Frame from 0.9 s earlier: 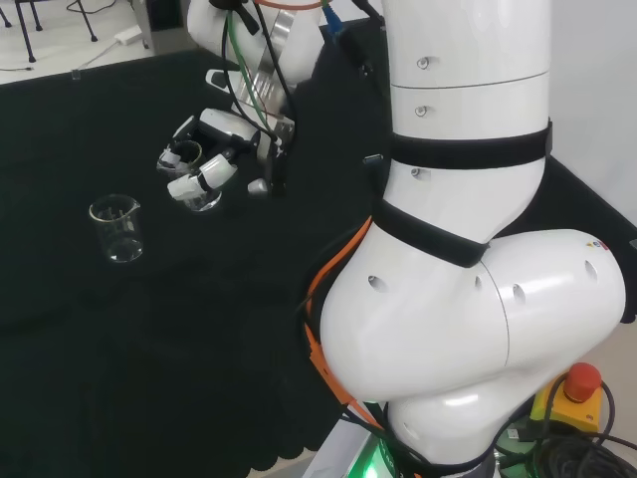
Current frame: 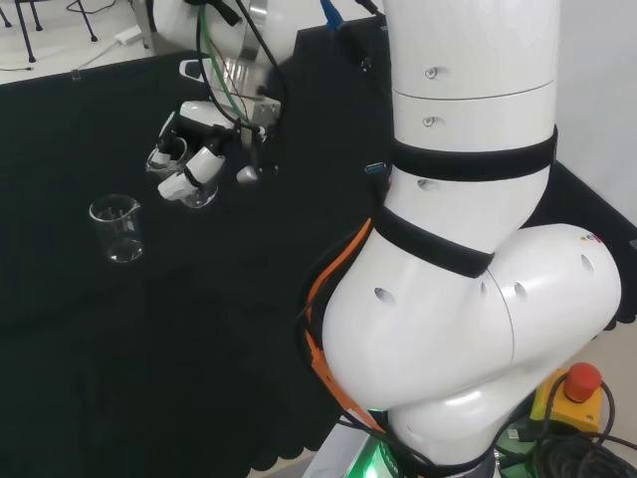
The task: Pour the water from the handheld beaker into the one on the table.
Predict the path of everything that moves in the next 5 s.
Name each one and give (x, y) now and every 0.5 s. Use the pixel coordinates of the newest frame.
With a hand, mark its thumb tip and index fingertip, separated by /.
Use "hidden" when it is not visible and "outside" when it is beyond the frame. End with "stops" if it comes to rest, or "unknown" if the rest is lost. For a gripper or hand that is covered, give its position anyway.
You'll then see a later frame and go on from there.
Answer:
clear glass beaker: (184, 174) (171, 176) (161, 179) (153, 179) (150, 177) (149, 175) (148, 174) (146, 173) stops
white robot hand: (163, 192)/(158, 161) (151, 198)/(145, 166) (142, 204)/(134, 171) (138, 207)/(126, 174) stops

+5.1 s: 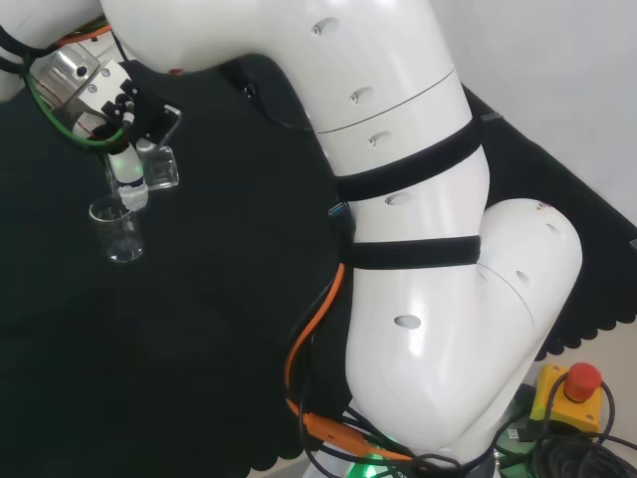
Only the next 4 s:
white robot hand: (135, 207)/(122, 175) (135, 207)/(122, 175) (137, 208)/(124, 176) (136, 208)/(123, 176) (134, 206)/(121, 175) (134, 205)/(122, 173) (133, 204)/(120, 172) (128, 203)/(115, 170) (125, 198)/(112, 165)

